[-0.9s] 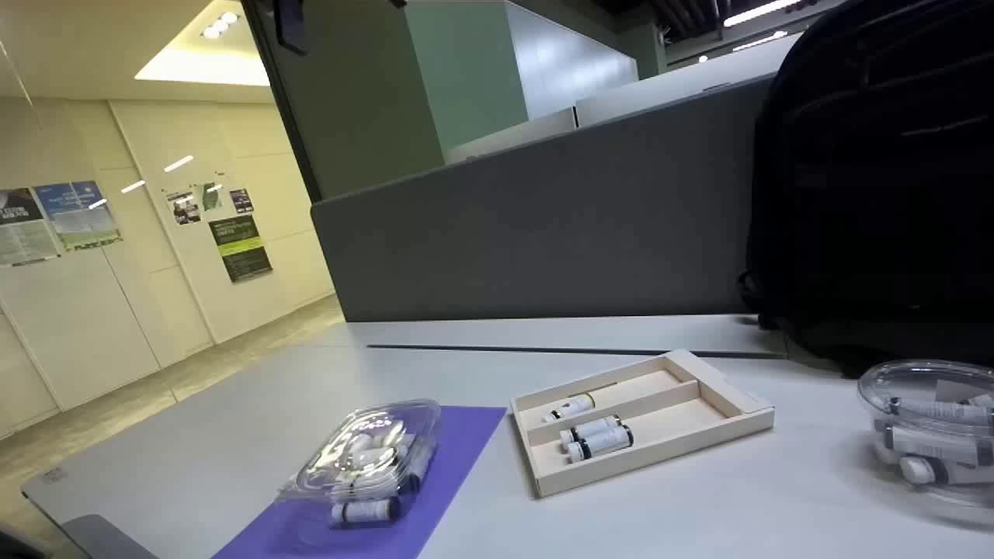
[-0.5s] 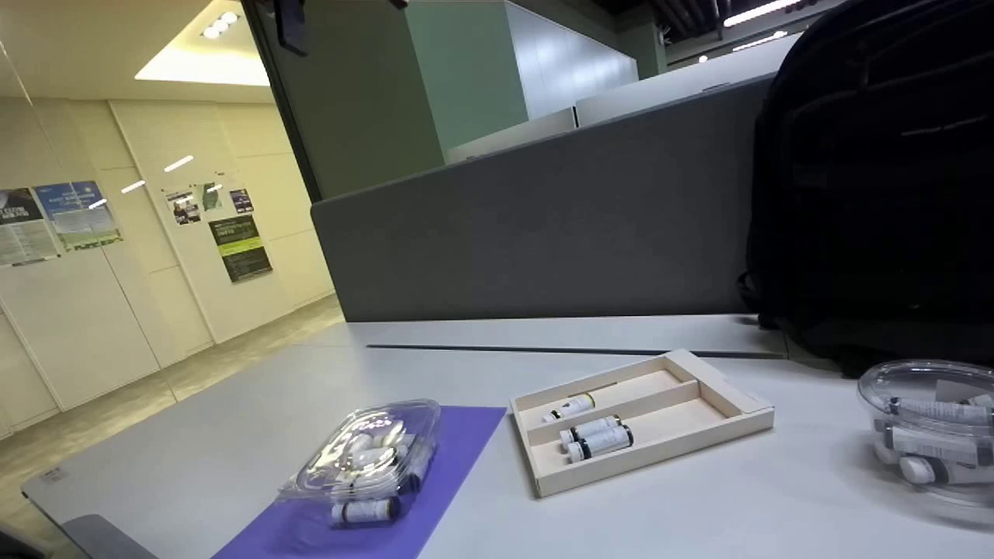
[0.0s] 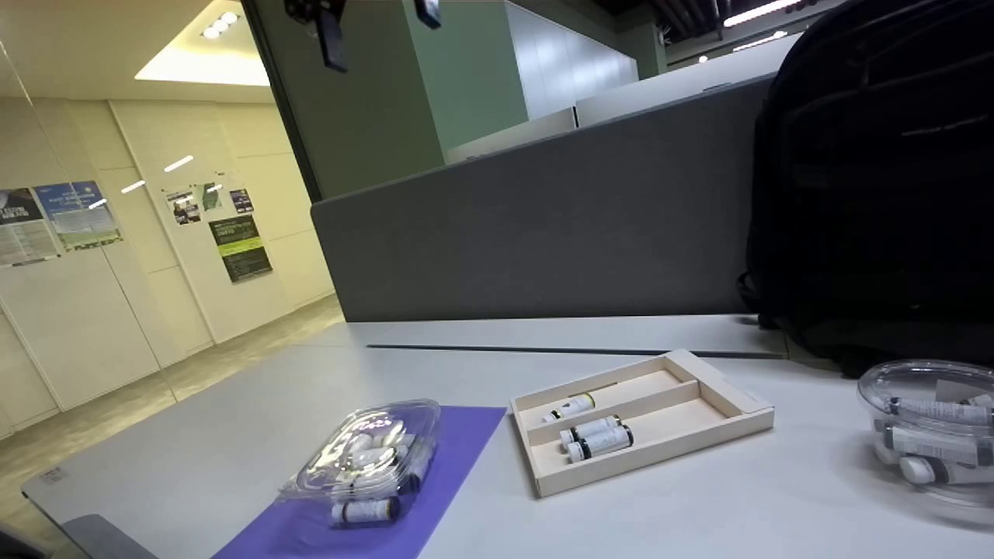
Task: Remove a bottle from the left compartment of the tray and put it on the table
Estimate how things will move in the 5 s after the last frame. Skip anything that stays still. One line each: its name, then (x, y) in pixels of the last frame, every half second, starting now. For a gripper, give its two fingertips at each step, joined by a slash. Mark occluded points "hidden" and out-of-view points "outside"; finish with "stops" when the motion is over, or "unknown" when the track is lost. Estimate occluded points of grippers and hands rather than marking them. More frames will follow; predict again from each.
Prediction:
gripper: (432, 25)/(345, 67) (500, 144)/(432, 158) (522, 235)/(464, 233) (526, 239)/(468, 238) (577, 292)/(518, 287) (580, 353)/(526, 339) (578, 364)/(525, 349) (608, 382)/(553, 369) (612, 395)/(559, 384) (603, 394)/(565, 388) (596, 390)/(576, 389)

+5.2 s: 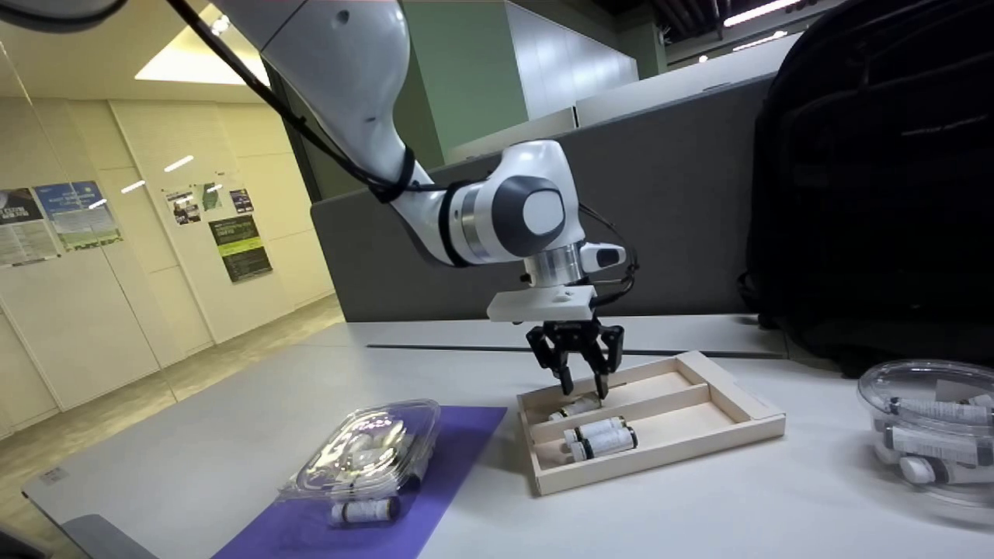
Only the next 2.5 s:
small white bottle with yellow band: (576, 407) (576, 407) (575, 405) (544, 401) (514, 396) (486, 391)
gripper: (603, 395)/(572, 392) (611, 405)/(559, 400) (593, 412)/(570, 409) (569, 386)/(554, 385) (512, 364)/(498, 363) (497, 393)/(482, 393)

